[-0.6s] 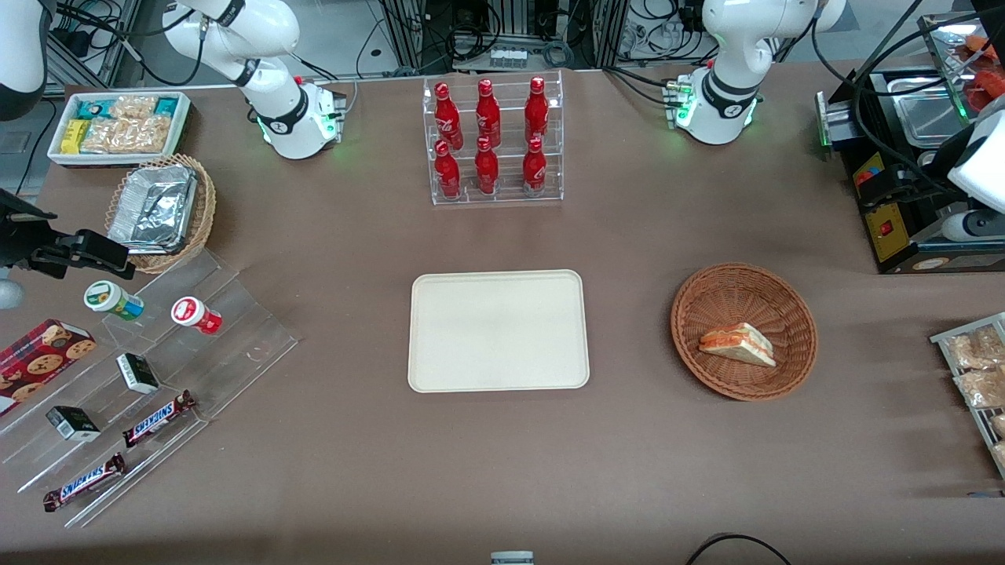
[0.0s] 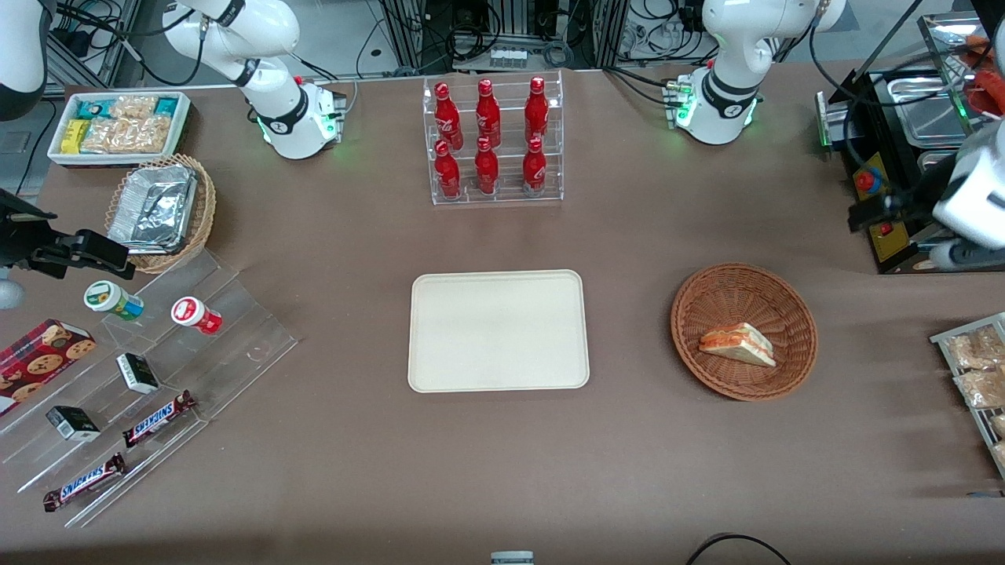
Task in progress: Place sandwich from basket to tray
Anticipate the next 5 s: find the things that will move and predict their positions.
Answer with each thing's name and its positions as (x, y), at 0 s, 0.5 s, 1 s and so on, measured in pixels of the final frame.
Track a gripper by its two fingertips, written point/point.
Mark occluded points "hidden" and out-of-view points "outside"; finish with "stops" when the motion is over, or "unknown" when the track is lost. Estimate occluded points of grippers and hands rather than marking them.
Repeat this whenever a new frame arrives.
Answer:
wedge sandwich: (738, 344) (738, 344) (738, 344) (738, 344) (738, 344) (738, 344) (738, 344) (738, 344) (738, 343) (744, 332) (694, 315)
gripper: (853, 225)/(918, 216) (814, 294)/(862, 270) (780, 333)/(806, 293) (768, 346)/(783, 303) (756, 357)/(764, 314) (739, 357)/(746, 315) (738, 354)/(745, 313) (737, 354)/(742, 318) (737, 346)/(739, 332) (751, 328)/(753, 321) (691, 304)/(696, 298)

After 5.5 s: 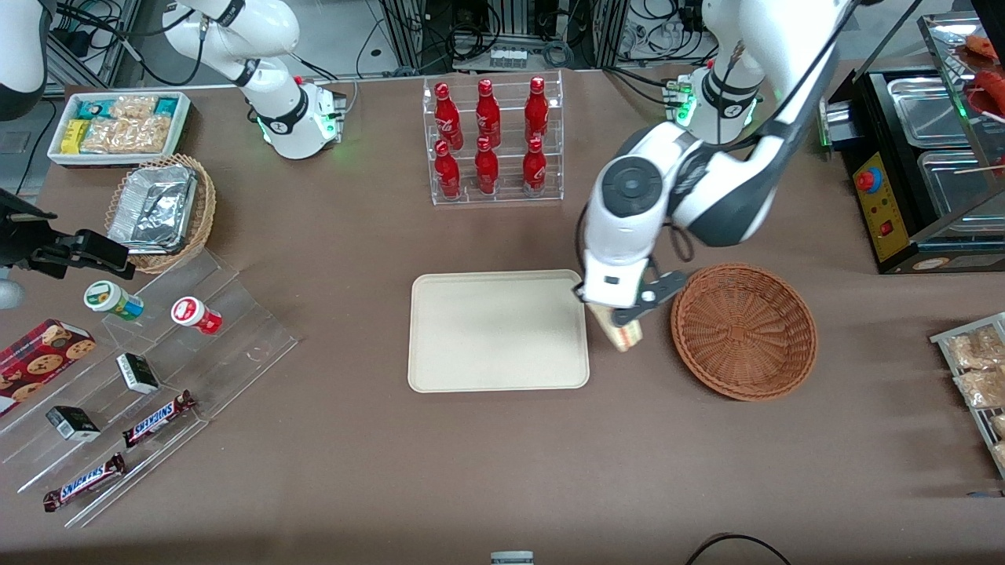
wedge sandwich: (614, 323) (561, 328) (529, 326) (511, 323) (505, 319) stops
gripper: (605, 296)/(612, 291) (551, 299)/(558, 297) (518, 302)/(525, 301) (506, 300)/(513, 300) (502, 301)/(509, 300) (489, 304)/(516, 302) (496, 311)/(541, 302) (557, 306)/(606, 283) (620, 286)/(671, 258) (722, 247)/(782, 224) (821, 217)/(889, 206)

